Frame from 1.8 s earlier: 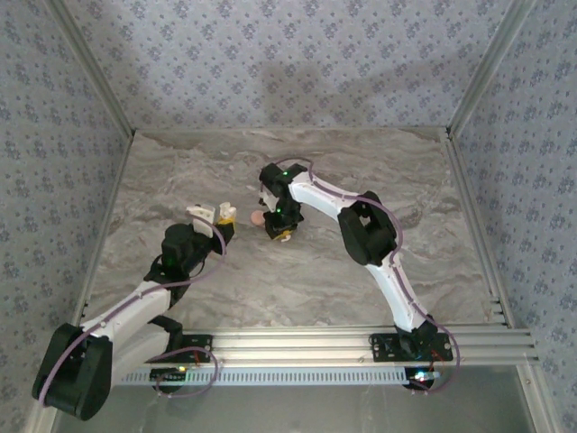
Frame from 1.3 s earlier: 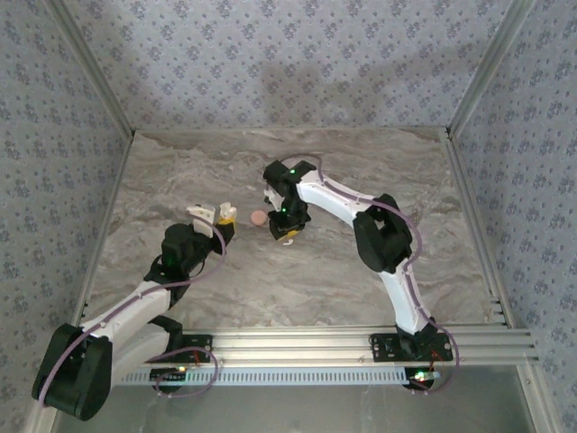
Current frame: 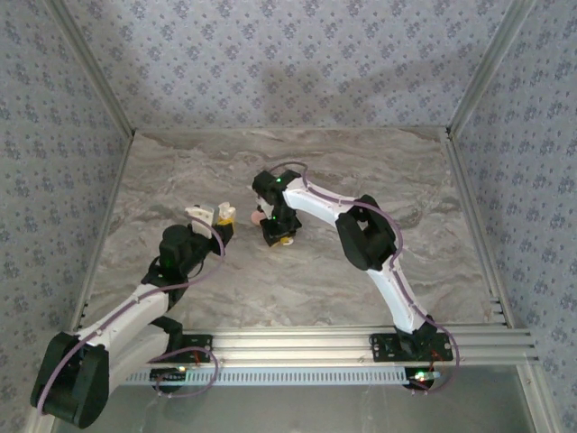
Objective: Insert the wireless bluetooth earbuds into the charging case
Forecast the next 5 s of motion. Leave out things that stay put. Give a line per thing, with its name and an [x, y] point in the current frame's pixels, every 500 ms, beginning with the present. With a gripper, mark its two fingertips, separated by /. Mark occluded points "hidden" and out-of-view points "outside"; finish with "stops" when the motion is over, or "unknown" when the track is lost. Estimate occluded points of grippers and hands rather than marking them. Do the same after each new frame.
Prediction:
robot's right gripper: [271, 245]/[278, 242] [278, 251]/[284, 249] [286, 236]/[297, 234] [285, 242]/[296, 240] [277, 237]/[286, 236] [284, 239]/[295, 237] [282, 238]/[292, 236] [283, 241]/[291, 240] stops

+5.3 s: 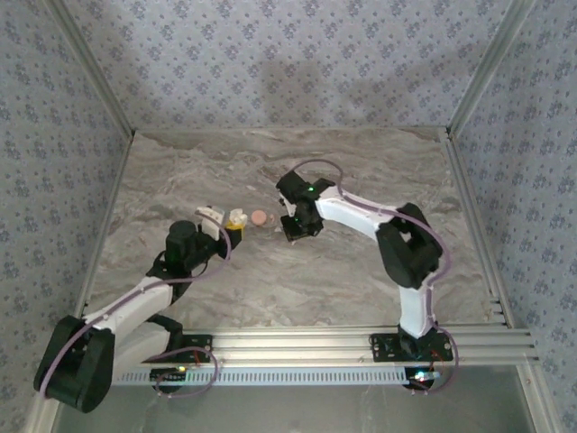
white charging case: [238, 217] [273, 222] [283, 223] stops
white earbud: [293, 242] hidden [289, 221] [287, 220] stops
robot's left gripper: [239, 223]/[242, 225] [274, 227]/[276, 231] [283, 228]/[285, 232] stops
robot's right gripper: [290, 237]/[294, 235] [299, 217]/[303, 215] [289, 217]/[293, 213] [287, 219]/[290, 215] [284, 220]/[287, 216] [282, 221]/[286, 216] [281, 222]/[291, 208] [289, 216]/[299, 206] [284, 226]/[297, 216] [288, 227]/[300, 218] [291, 223]/[303, 215]

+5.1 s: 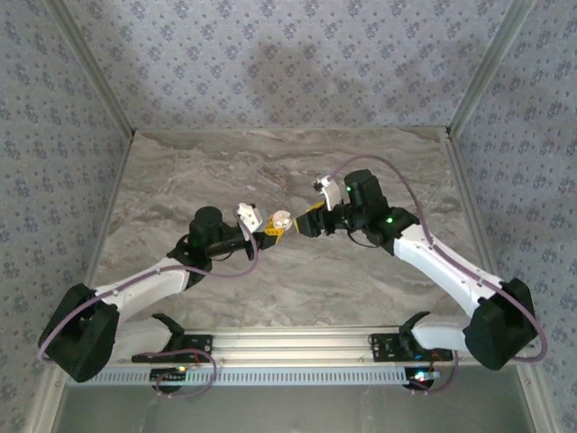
white charging case: [282, 220] [283, 228] [285, 235] [285, 237] [286, 239] [287, 238] [288, 238] [294, 237] [323, 227] [335, 227] [347, 227]
white earbud: [284, 222] [286, 230] [287, 236] [287, 236] hidden hidden hidden hidden hidden hidden hidden
robot's left gripper: [281, 225]/[283, 229] [282, 234]/[284, 239] [283, 239]/[285, 244] [284, 239]/[285, 244] [284, 240]/[285, 245] [285, 239]/[286, 244] [286, 239]/[287, 244] [285, 234]/[288, 248] [281, 200]/[296, 220] [284, 204]/[303, 214] [287, 203]/[307, 212]
robot's right gripper: [294, 222]/[306, 212] [305, 225]/[315, 201] [297, 248]/[294, 218] [290, 254]/[284, 228] [307, 258]/[302, 235] [297, 250]/[295, 233] [292, 247]/[290, 235] [294, 244]/[292, 238] [331, 228]/[332, 223] [350, 224]/[352, 220] [357, 226]/[360, 223]

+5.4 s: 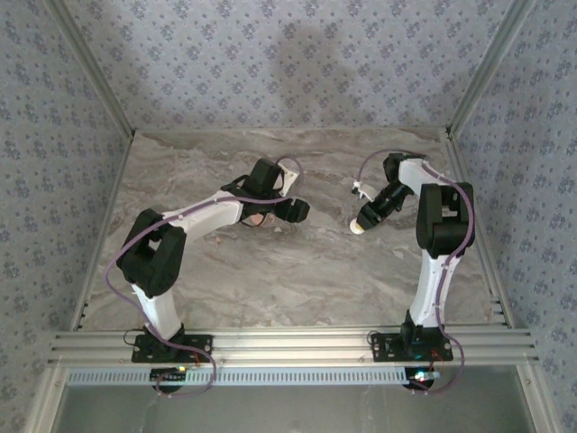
robot's left gripper: [286, 201]/[306, 210] [285, 202]/[305, 212] [279, 200]/[300, 209] [278, 197]/[300, 204] [265, 202]/[287, 204] [245, 203]/[267, 203] [242, 207]/[264, 206] [240, 210]/[261, 208] [248, 219]/[269, 219] stops
robot's right gripper: [358, 227]/[363, 222] [358, 223]/[366, 217] [356, 205]/[369, 199] [345, 201]/[362, 200] [338, 212]/[356, 213] [320, 217]/[339, 219] [310, 212]/[328, 214] [310, 219]/[328, 221] [308, 220]/[326, 222] [302, 219]/[320, 220] [300, 216]/[318, 217]

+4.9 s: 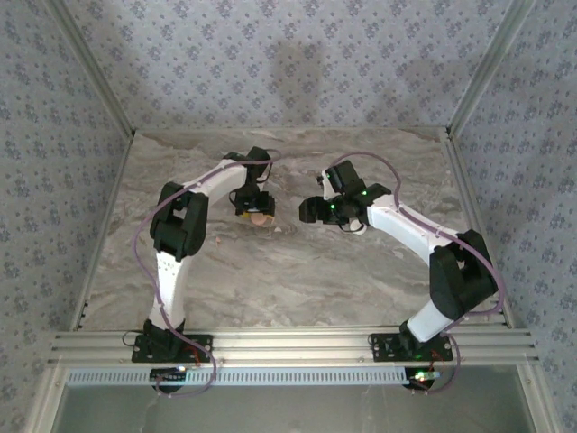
pink charging case: [258, 217] [256, 223] [254, 228] [256, 235] [273, 245] [283, 252] hidden hidden hidden hidden [303, 235]
robot's left gripper: [250, 216]/[268, 216] [251, 216]/[265, 217] [249, 226]/[262, 228] [255, 227]/[266, 232] [281, 243]/[285, 254] [288, 244]/[289, 257] [292, 241]/[292, 255] [294, 240]/[294, 255] [285, 218]/[292, 247] [289, 221]/[293, 240] [297, 227]/[298, 245]
robot's right gripper: [300, 216]/[318, 217] [301, 215]/[318, 215] [300, 213]/[318, 214] [303, 217]/[318, 221] [309, 226]/[318, 231] [298, 246]/[305, 250] [291, 248]/[297, 252] [288, 247]/[290, 248] [309, 229]/[311, 228] [313, 231]/[313, 226] [308, 240]/[307, 235]

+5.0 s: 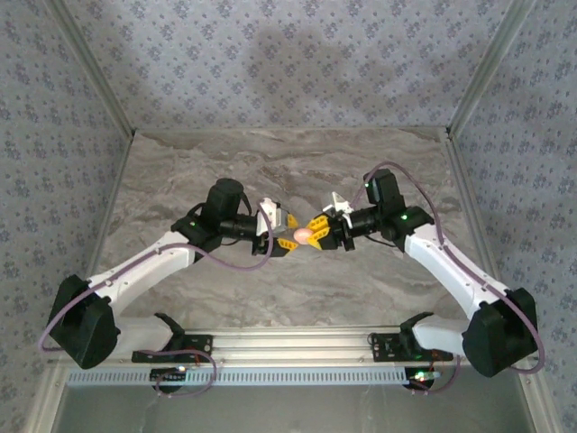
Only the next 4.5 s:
pink charging case: [303, 235] [301, 235] [300, 235] [289, 230] [276, 223] [263, 217] [247, 212] [231, 208] stops
robot's left gripper: [297, 227]/[298, 245] [300, 239]/[300, 247] [299, 239]/[299, 245] [300, 239]/[299, 245] [286, 238]/[288, 243] [261, 223]/[264, 226] [236, 215]/[240, 217] stops
robot's right gripper: [307, 240]/[306, 235] [302, 242]/[301, 236] [304, 241]/[303, 225] [306, 228]/[309, 210] [311, 217]/[318, 199] [297, 205]/[309, 204] [269, 211]/[280, 211] [266, 218]/[277, 218] stops

